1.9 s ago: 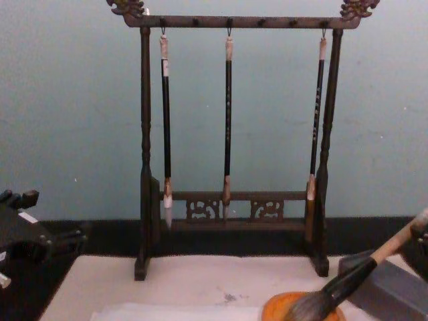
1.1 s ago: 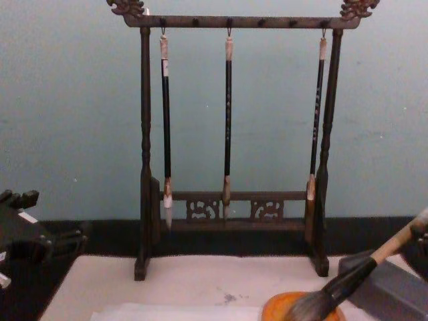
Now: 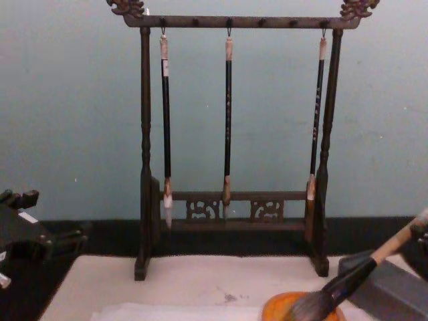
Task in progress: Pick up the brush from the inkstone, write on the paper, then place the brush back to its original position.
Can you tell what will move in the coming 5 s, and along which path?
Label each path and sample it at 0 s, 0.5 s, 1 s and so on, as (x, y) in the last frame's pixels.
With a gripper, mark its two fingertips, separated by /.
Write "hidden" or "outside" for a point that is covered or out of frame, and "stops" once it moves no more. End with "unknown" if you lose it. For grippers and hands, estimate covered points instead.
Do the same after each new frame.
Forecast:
large calligraphy brush: (354, 273) (354, 273) (354, 273) (354, 273) (354, 273) (354, 273) (354, 273) (354, 273) (354, 273) (354, 270) (354, 251)
robot's right gripper: (414, 227)/outside (416, 211)/outside outside outside (412, 205)/outside (397, 202)/(419, 241) (391, 200)/(413, 239) (394, 205)/(410, 234) (401, 215)/(407, 225) (402, 215)/(406, 222) (398, 187)/(402, 195)

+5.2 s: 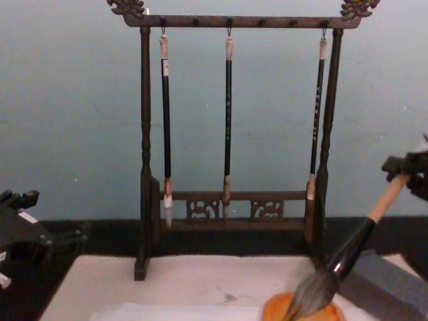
large calligraphy brush: (355, 241) (320, 239) (293, 254) (283, 272) (291, 282) (299, 270) (297, 268) (289, 274) (281, 280) (292, 276) (294, 261)
robot's right gripper: (392, 165)/(395, 172) (339, 145)/(345, 149) (289, 144)/(296, 145) (272, 168)/(279, 167) (280, 182)/(288, 181) (294, 170)/(302, 168) (272, 151)/(280, 150) (240, 160)/(248, 158) (257, 178)/(265, 176) (284, 175)/(291, 174) (283, 164)/(290, 163)

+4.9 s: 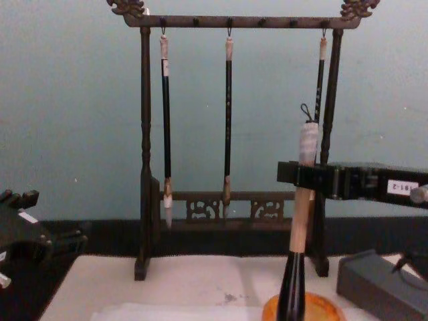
large calligraphy brush: (295, 267) (288, 235) (287, 221) (289, 210) (303, 180) (327, 200) (339, 245) (348, 265) (348, 271) stops
robot's right gripper: (284, 167)/(292, 166) (281, 131)/(289, 131) (281, 110)/(289, 109) (282, 104)/(290, 104) (331, 72)/(337, 77) (374, 131)/(379, 139) (385, 182)/(389, 190) (398, 205)/(402, 214) (396, 212)/(400, 220) stops

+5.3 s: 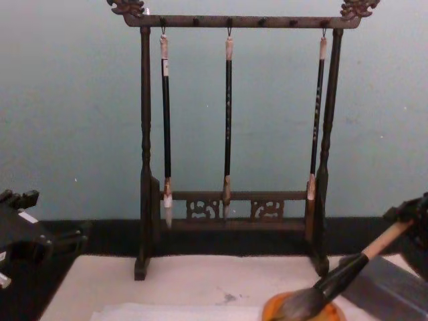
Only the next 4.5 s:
robot's right gripper: (394, 215)/(399, 222) (399, 216)/(403, 224) (399, 216)/(403, 224) (392, 208)/(406, 231) (393, 198)/(417, 243) (422, 193)/outside (392, 176)/outside (373, 218)/outside (378, 235)/outside (377, 235)/outside

